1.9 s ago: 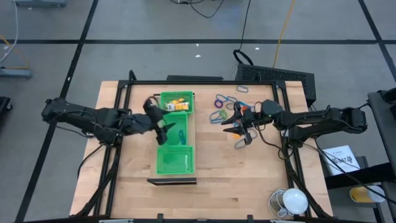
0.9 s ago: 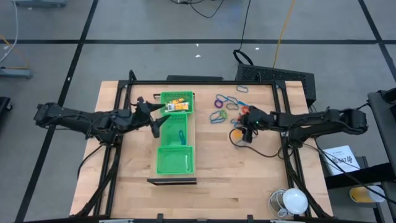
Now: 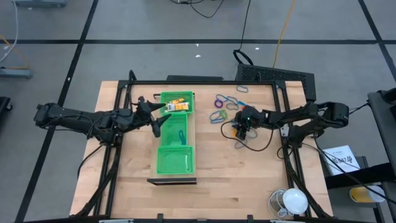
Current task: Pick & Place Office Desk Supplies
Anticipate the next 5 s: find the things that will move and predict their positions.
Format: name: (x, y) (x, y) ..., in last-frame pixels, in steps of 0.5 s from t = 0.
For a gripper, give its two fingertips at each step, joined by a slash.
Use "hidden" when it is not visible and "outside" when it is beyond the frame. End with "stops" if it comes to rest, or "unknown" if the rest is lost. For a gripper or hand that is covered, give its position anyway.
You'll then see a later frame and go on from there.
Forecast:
blue elastic band: (237, 123) (237, 123) hidden hidden (225, 118) (227, 124) (229, 130) (228, 130) (227, 128) (221, 125) (203, 125)
robot's left gripper: (166, 104)/(171, 114) (166, 104)/(171, 114) (166, 104)/(172, 114) (166, 102)/(172, 111) (185, 108)/(187, 119) (214, 115)/(216, 128) (228, 122)/(229, 135) (228, 124)/(229, 131) (228, 123)/(228, 123) (223, 120)/(223, 120) (211, 121)/(211, 121)
robot's right gripper: (233, 125)/(235, 121) (234, 123)/(234, 122) (229, 118)/(229, 118) (221, 112)/(221, 112) (224, 121)/(224, 121) (228, 132)/(228, 132) (228, 133)/(228, 133) (227, 133)/(227, 133) (227, 134)/(226, 134) (228, 138)/(224, 130) (226, 129)/(222, 116)

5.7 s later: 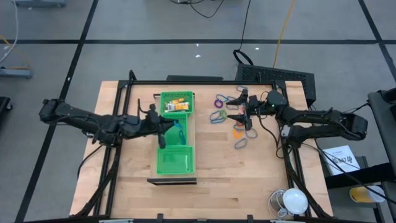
blue elastic band: (177, 125) (175, 125) (174, 125) (174, 125) (174, 125) (175, 125) (175, 125) (175, 125) (176, 126) (178, 135) (176, 138)
robot's left gripper: (178, 121)/(178, 121) (176, 121)/(177, 123) (176, 121)/(177, 123) (176, 121)/(177, 123) (176, 120)/(177, 122) (176, 120)/(177, 122) (177, 120)/(177, 122) (177, 120)/(177, 122) (176, 119)/(178, 124) (177, 125)/(180, 136) (178, 116)/(181, 128)

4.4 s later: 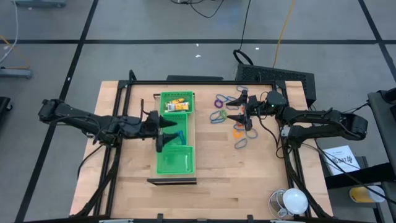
robot's left gripper: (177, 124)/(180, 135) (178, 117)/(181, 129) (178, 116)/(181, 129) (178, 115)/(181, 128) (178, 115)/(181, 127) (178, 114)/(181, 126) (178, 114)/(181, 125) stops
robot's right gripper: (227, 116)/(226, 105) (228, 114)/(226, 105) (224, 121)/(226, 111) (239, 133)/(243, 123) (242, 136)/(244, 127) (244, 131)/(245, 128) (237, 123)/(237, 123) (232, 122)/(232, 122) (241, 130)/(241, 130) (244, 138)/(246, 131) (247, 143)/(249, 137)

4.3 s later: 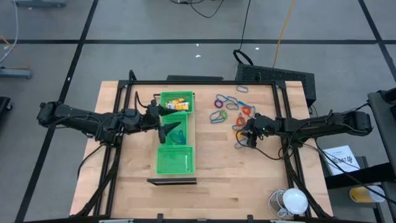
blue elastic band: hidden hidden hidden hidden hidden hidden (236, 126) (231, 122) (224, 121) (221, 121) (219, 122)
robot's left gripper: (178, 111)/(181, 122) (178, 111)/(181, 122) (178, 111)/(181, 122) (177, 111)/(181, 122) (177, 111)/(181, 122) (177, 111)/(181, 122) (178, 110)/(181, 121) (195, 110)/(198, 122) (218, 116)/(219, 129) (222, 116)/(223, 128) (222, 119)/(222, 121)
robot's right gripper: (241, 133)/(243, 128) (247, 141)/(249, 135) (247, 146)/(248, 140) (246, 140)/(247, 134) (243, 138)/(245, 132) (245, 135)/(245, 133) (238, 129)/(238, 129) (231, 122)/(231, 122) (225, 122)/(225, 122) (219, 122)/(219, 122) (220, 125)/(220, 125)

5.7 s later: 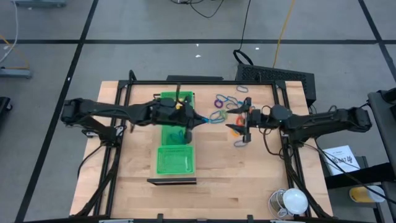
blue elastic band: (207, 120) (177, 124) (177, 127) (179, 133) stops
blue elastic band: (242, 89) (242, 89) (242, 89) (242, 89) (242, 89) hidden hidden hidden hidden (215, 100) (203, 116)
robot's left gripper: (208, 121)/(208, 121) (180, 125)/(180, 125) (177, 123)/(180, 129) (165, 109)/(168, 120) stops
robot's right gripper: (226, 124)/(226, 112) (232, 119)/(234, 107) (231, 119)/(234, 107) (235, 107)/(241, 99) (236, 95)/(243, 90) (233, 92)/(240, 89) (237, 95)/(242, 92) (240, 95)/(240, 94) (233, 91)/(233, 91) (213, 101)/(213, 101) (201, 119)/(201, 119)

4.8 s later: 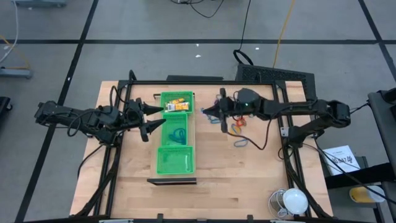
blue elastic band: (204, 111) (201, 124) (203, 121) (205, 118) (208, 118) (208, 118) (208, 118) (201, 117) (184, 123) (176, 132) (176, 134)
robot's left gripper: (164, 109)/(167, 119) (164, 109)/(167, 120) (164, 108)/(167, 119) (169, 99)/(174, 108) (190, 100)/(195, 108) (209, 112)/(211, 124) (211, 115)/(212, 121) (209, 116)/(209, 116) (179, 123)/(179, 123) (178, 125)/(180, 129) (167, 110)/(173, 121)
robot's right gripper: (204, 112)/(204, 112) (200, 122)/(200, 122) (201, 122)/(201, 122) (206, 120)/(206, 120) (210, 120)/(210, 120) (210, 119)/(210, 119) (210, 120)/(210, 120) (213, 124)/(212, 118) (229, 127)/(227, 118) (229, 128)/(227, 118) (231, 123)/(231, 115)

